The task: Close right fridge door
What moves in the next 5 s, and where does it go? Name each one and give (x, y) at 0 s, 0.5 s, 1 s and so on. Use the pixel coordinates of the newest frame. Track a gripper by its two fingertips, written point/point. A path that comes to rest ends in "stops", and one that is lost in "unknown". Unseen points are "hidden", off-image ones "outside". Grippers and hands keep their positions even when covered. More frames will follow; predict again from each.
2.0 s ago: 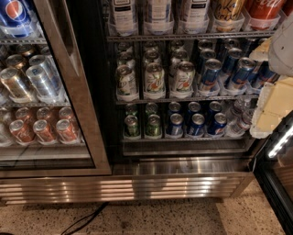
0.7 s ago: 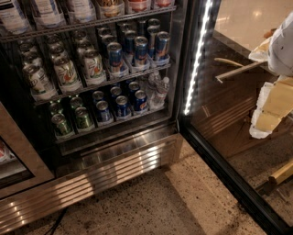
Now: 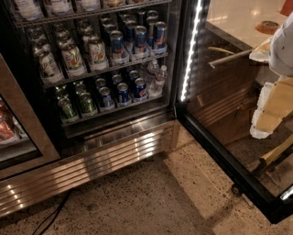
steel-framed glass fridge door: (242, 95) (240, 85) (237, 77) (190, 71) (142, 65) (112, 62) (116, 66) (114, 72) (112, 77) (114, 86) (115, 89)
robot gripper with yellow fingers: (257, 135)/(251, 57) (257, 135)/(250, 57) (257, 135)/(250, 57) (257, 135)/(250, 57) (257, 135)/(251, 57) (257, 135)/(251, 57) (258, 135)/(251, 57) (257, 135)/(251, 57) (257, 135)/(250, 57) (258, 135)/(251, 57) (250, 128)/(243, 55)

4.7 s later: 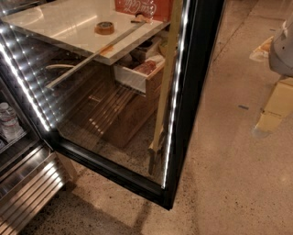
steel-framed glass fridge door: (115, 89) (115, 89) (115, 89) (115, 89) (115, 89) (115, 89) (115, 89) (165, 94) (199, 94) (182, 91) (179, 82)
robot gripper with yellow fingers: (258, 135)/(251, 57) (246, 124)/(240, 53) (235, 114)/(230, 53) (223, 104)/(220, 53) (218, 94)/(216, 56) (216, 85)/(215, 60) (214, 75)/(213, 65) (213, 75)/(211, 67) (213, 75)/(210, 68) (213, 75)/(210, 69) (213, 76)/(209, 71)

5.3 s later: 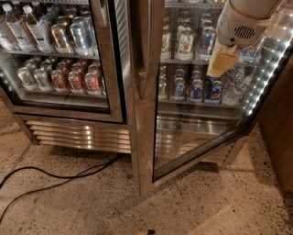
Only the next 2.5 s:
steel-framed glass fridge door: (200, 76) (212, 80) (214, 84) (215, 86) (214, 87) (212, 86)

